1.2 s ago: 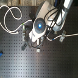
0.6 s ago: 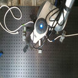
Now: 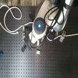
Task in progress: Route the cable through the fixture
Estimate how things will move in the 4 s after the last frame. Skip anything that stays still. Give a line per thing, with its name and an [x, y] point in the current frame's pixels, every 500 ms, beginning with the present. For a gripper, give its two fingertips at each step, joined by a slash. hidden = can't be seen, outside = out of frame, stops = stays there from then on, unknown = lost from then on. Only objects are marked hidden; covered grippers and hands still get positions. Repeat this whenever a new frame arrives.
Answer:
robot's right gripper: [40, 33]/[41, 33] [40, 34]/[41, 34] [41, 34]/[41, 34] [42, 33]/[42, 33] [41, 33]/[42, 33] [42, 34]/[42, 34] [41, 34]/[41, 33] [40, 34]/[41, 34] [40, 34]/[41, 34]

